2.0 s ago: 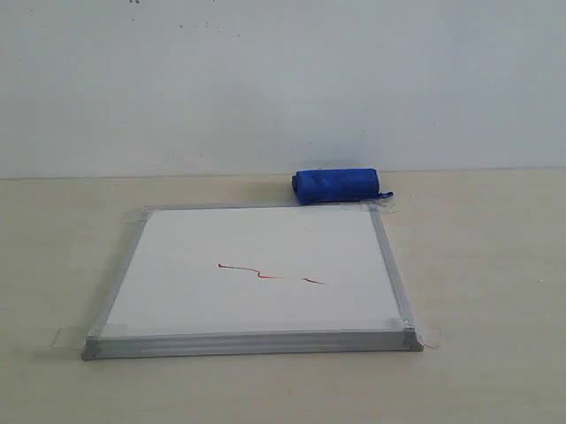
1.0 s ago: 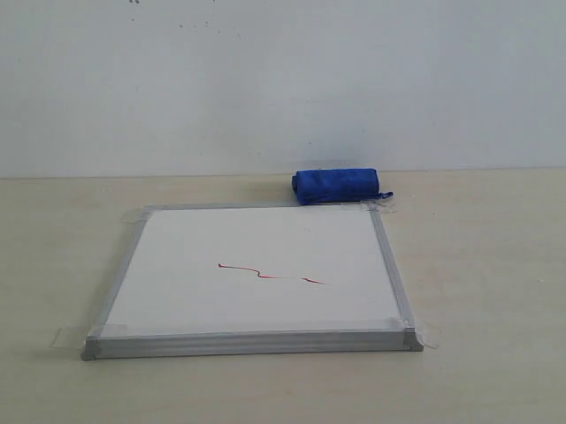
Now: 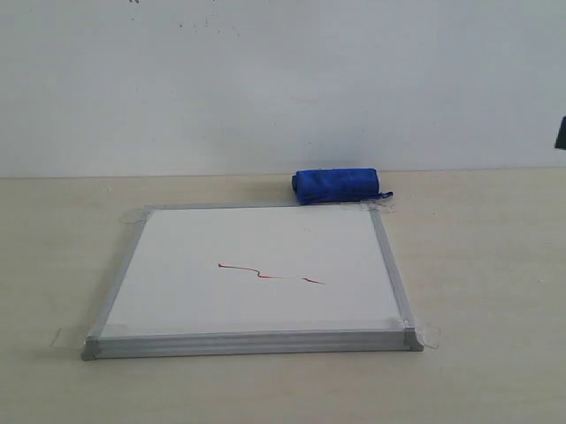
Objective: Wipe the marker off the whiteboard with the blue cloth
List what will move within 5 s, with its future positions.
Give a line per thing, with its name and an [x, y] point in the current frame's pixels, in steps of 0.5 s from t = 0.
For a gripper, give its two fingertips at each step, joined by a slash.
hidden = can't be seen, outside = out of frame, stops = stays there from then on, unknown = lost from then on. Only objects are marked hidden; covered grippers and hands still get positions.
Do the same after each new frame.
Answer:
rolled blue cloth: [336, 185] [336, 185] [336, 185] [336, 185] [336, 185] [336, 185] [336, 185] [337, 185] [340, 183] [347, 174] [367, 152]
robot's right gripper: outside [479, 222]/[479, 222] [441, 260]/[441, 260] [365, 216]/[368, 213] [351, 185]/[373, 161] [355, 176]/[372, 153] [329, 184]/[344, 161] [312, 191]/[331, 155] [308, 195]/[329, 162] [320, 179]/[322, 176] [340, 137]/[343, 135]

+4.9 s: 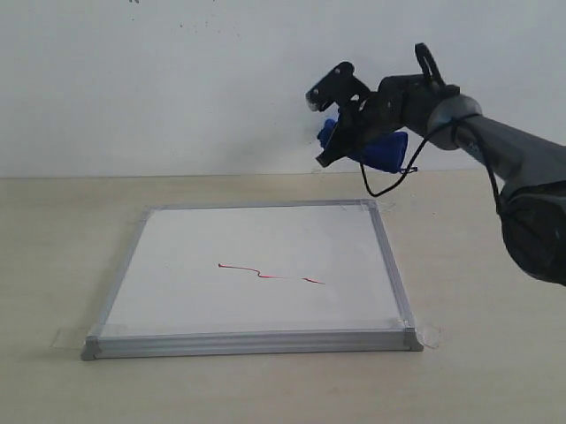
rolled blue cloth: [364, 147] [377, 171] [390, 163] [377, 198] [365, 233] [352, 268] [331, 274] [316, 278] [317, 279] [318, 277] [322, 266]
robot's right gripper: [334, 143]/[337, 140] [343, 160]/[347, 157] [355, 155]/[359, 154] [362, 180]/[366, 178] [349, 228]/[353, 226] [311, 247]/[319, 244] [293, 260]/[296, 258] [278, 268]/[282, 266] [262, 285]/[295, 256] [308, 286]/[338, 259] [315, 280]/[327, 270]

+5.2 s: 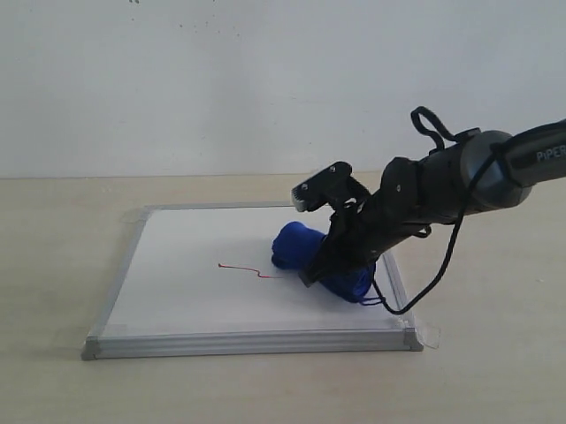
rolled blue cloth: [323, 261] [323, 256] [275, 273] [293, 265] [263, 277] [255, 272] [272, 255] [304, 236] [301, 238] [246, 253] [253, 249]
robot's right gripper: [318, 265]/[330, 256] [325, 259]/[338, 252] [260, 284]/[272, 274] [328, 256]/[341, 250] [248, 293]/[259, 281] [319, 253]/[332, 246] [235, 274]/[247, 263] [217, 279]/[229, 269] [310, 240]/[322, 231] [201, 278]/[212, 267] [269, 245]/[282, 238]

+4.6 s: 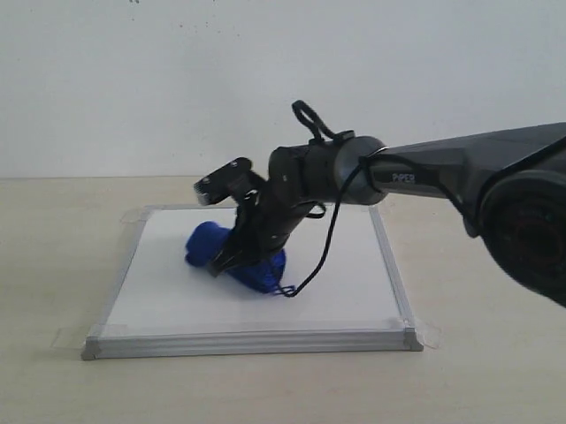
rolled blue cloth: [235, 256] [257, 248] [279, 239] [210, 270] [206, 266] [221, 254] [230, 250] [258, 245] [201, 258] [226, 250] [224, 256]
robot's right gripper: [227, 263]/[239, 254] [239, 255]/[252, 248] [263, 250]/[275, 243] [215, 268]/[226, 257] [298, 241]/[309, 231] [257, 250]/[269, 240] [198, 261]/[211, 251] [270, 247]/[282, 237] [204, 261]/[215, 250] [180, 279]/[190, 265] [236, 266]/[246, 253]

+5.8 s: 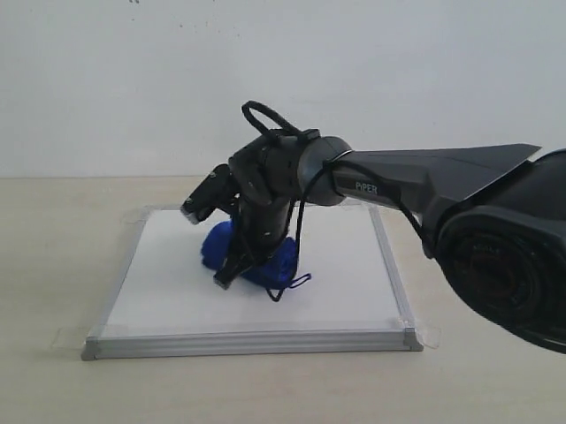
rolled blue cloth: [249, 255] [269, 260] [274, 271] [283, 250] [390, 247] [430, 256] [426, 261] stops
robot's right gripper: [246, 271]/[255, 259] [269, 267]/[280, 256] [269, 288]/[279, 277] [276, 254]/[289, 245] [417, 249]/[435, 247] [424, 266]/[441, 266] [408, 264]/[435, 267] [405, 255]/[463, 255] [412, 223]/[470, 220] [543, 263]/[543, 263] outside

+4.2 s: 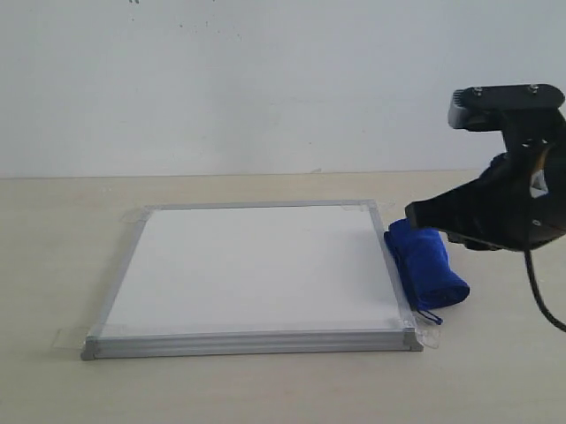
robot's right gripper: [443, 226]/[470, 224] outside outside outside outside outside outside outside stops

